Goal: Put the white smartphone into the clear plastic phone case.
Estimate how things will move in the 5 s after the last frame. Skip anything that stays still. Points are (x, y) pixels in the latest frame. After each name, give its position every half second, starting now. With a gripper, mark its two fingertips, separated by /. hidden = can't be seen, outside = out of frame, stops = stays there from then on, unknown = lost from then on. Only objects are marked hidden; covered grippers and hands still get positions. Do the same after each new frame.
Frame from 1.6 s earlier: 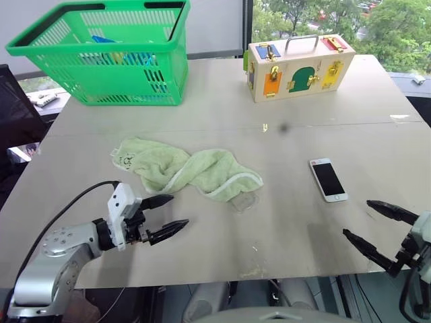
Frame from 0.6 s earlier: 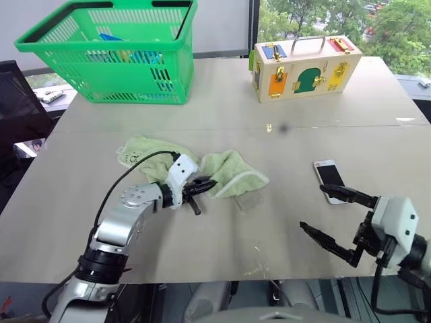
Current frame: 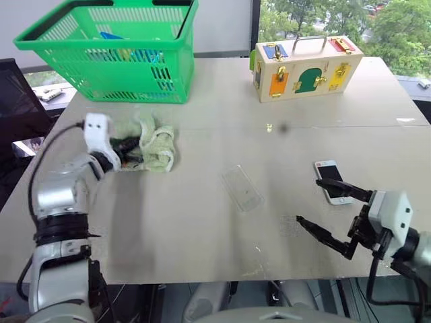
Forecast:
clear plastic phone case: (242, 188) (241, 188) (239, 188) (244, 187) (257, 186) (263, 186) stops
white smartphone: (333, 182) (332, 181) (330, 180) (329, 180) (329, 180) (329, 180) (329, 180) (304, 168) (282, 171) (272, 185) (268, 187)
left gripper: (140, 138)/(139, 142) (178, 156)/(174, 165) (216, 174)/(208, 189) (237, 186)/(233, 196) (253, 189)/(252, 201) (259, 180)/(262, 203) (242, 159)/(246, 194) (225, 167)/(233, 198) (212, 177)/(222, 206) (204, 183)/(215, 212) (205, 183)/(216, 212)
right gripper: (316, 181)/(296, 217) (319, 189)/(297, 225) (321, 197)/(298, 234) (326, 196)/(303, 229) (334, 188)/(310, 212) (344, 180)/(318, 195) (335, 173)/(315, 183) (309, 161)/(294, 176) (284, 161)/(276, 182) (272, 172)/(272, 197) (267, 174)/(270, 200)

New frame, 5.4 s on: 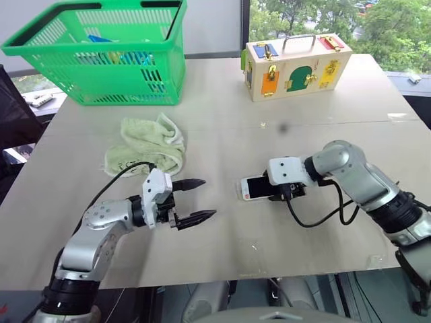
clear plastic phone case: (261, 187) (259, 186) (263, 185) (263, 184) (258, 182) (253, 182) (255, 183) (256, 186) stops
white smartphone: (266, 186) (263, 184) (267, 184) (267, 183) (259, 182) (254, 182) (255, 183) (257, 186) stops
left gripper: (206, 182)/(217, 211) (210, 182)/(221, 212) (224, 193)/(224, 196) (236, 188)/(236, 191) (234, 187)/(235, 190) (231, 181)/(231, 184) (244, 181)/(244, 184) (244, 184)/(244, 188) stops
right gripper: (265, 173)/(268, 199) (259, 163)/(263, 192) (287, 176)/(286, 179) (294, 181)/(293, 184) (284, 179)/(284, 182) (275, 180)/(275, 183) (266, 178)/(266, 181) (266, 180)/(266, 184) (277, 190)/(276, 193) (278, 197)/(278, 199) (272, 176)/(271, 179)

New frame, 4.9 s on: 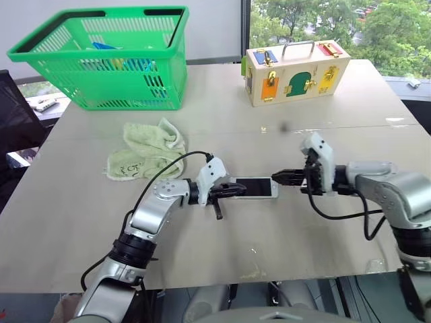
white smartphone: (254, 187) (254, 187) (253, 189) (254, 188) (253, 189) (252, 189) (255, 187) (254, 186) (250, 185) (246, 186) (245, 186)
left gripper: (246, 186)/(246, 190) (243, 186)/(244, 190) (244, 188)/(244, 192) (244, 189)/(245, 192) (245, 188)/(245, 192) (243, 189)/(243, 192) (226, 184)/(226, 187) (225, 187)/(226, 190) (224, 191)/(225, 194) (220, 191)/(221, 194) (225, 189)/(226, 192)
right gripper: (272, 175)/(271, 178) (270, 181)/(270, 184) (264, 183)/(264, 186) (267, 193)/(267, 195) (268, 187)/(267, 190) (268, 185)/(268, 188) (280, 181)/(280, 184) (281, 186)/(280, 189) (276, 191)/(275, 194) (275, 192)/(274, 194) (271, 190)/(270, 193)

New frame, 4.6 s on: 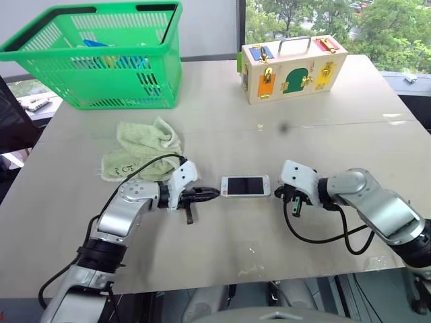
light green towel: (142, 151) (142, 151) (142, 151) (142, 151) (145, 153) (145, 159) (145, 161) (145, 161) (140, 161) (134, 161) (132, 158)
clear plastic phone case: (245, 186) (245, 186) (245, 186) (245, 186) (246, 187) (243, 190) (242, 192) stops
white smartphone: (245, 186) (245, 186) (245, 186) (245, 186) (246, 186) (243, 190) (242, 192) stops
left gripper: (220, 191)/(220, 194) (227, 189)/(227, 192) (233, 187)/(234, 190) (239, 186)/(240, 189) (238, 187)/(239, 190) (236, 191)/(236, 194) (236, 193)/(236, 196) (237, 196)/(237, 200) (238, 193)/(238, 196) (239, 189)/(239, 192) (238, 178)/(239, 181)
right gripper: (275, 192)/(274, 194) (269, 190)/(269, 193) (264, 188)/(264, 191) (259, 185)/(259, 188) (263, 184)/(263, 186) (260, 188)/(260, 191) (258, 190)/(258, 193) (257, 191)/(257, 194) (252, 190)/(252, 193) (247, 188)/(247, 191) (257, 175)/(255, 187)

